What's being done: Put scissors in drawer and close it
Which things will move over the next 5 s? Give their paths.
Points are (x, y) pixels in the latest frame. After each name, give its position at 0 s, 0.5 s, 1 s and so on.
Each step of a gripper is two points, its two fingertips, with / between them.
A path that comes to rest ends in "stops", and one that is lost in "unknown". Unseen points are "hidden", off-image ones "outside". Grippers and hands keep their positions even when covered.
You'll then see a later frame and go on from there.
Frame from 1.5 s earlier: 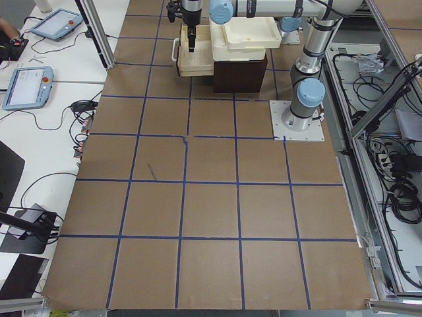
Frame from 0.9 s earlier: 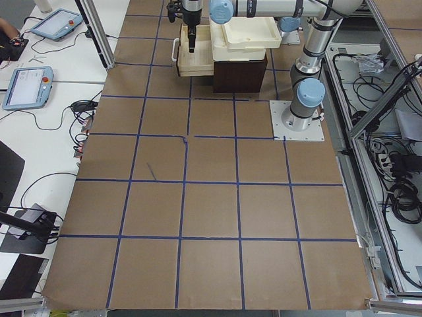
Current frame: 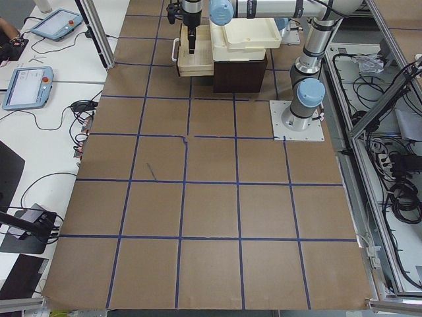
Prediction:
robot's right gripper: outside outside (191, 0)/outside (192, 4)/(180, 3) (192, 6)/(180, 5) (190, 7)/(180, 6) (190, 7)/(180, 6) (190, 9)/(181, 7) (188, 9)/(183, 8) (184, 3)/(180, 2) outside

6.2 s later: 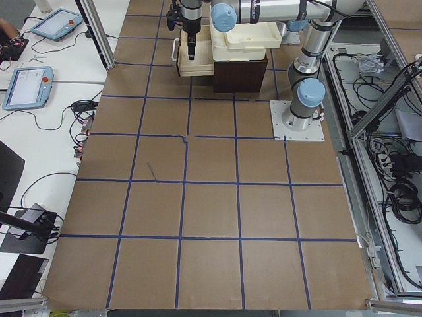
orange-handled scissors: hidden (188, 43) (190, 48) (191, 52) (192, 55) (192, 57) (193, 59) stops
robot's right gripper: (188, 22)/(182, 20) (192, 37)/(186, 36) (194, 42)/(188, 41) (195, 46)/(190, 45) (197, 49)/(191, 48) (197, 50)/(191, 50) (197, 51)/(191, 51) (198, 52)/(192, 51) (200, 51)/(190, 50) (196, 38)/(180, 35) (193, 3)/outside

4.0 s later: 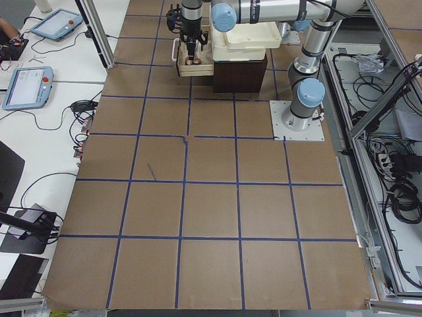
robot's left gripper: (191, 60)/(192, 46) (191, 60)/(192, 46) (191, 62)/(192, 48) (182, 67)/(183, 53) (161, 73)/(162, 58) (160, 76)/(161, 61) (164, 78)/(165, 63) (172, 80)/(171, 65) (176, 79)/(175, 65) (180, 78)/(178, 64) (185, 77)/(183, 63)
robot's right gripper: (200, 51)/(190, 50) (196, 38)/(180, 35) (193, 2)/outside outside outside outside outside stops

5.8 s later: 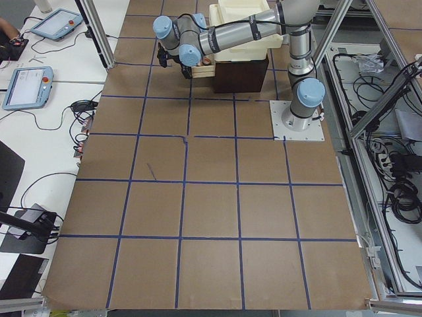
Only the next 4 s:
wooden drawer with white handle: (207, 52) (211, 52) (216, 52) (220, 52) (223, 52) (227, 52) stops
robot's left gripper: (191, 78)/(188, 64) (196, 77)/(193, 63) (203, 76)/(198, 62) (207, 76)/(202, 63) (213, 75)/(208, 62) (216, 74)/(211, 61) (212, 75)/(207, 61) (187, 68)/(184, 53) (187, 67)/(184, 53)

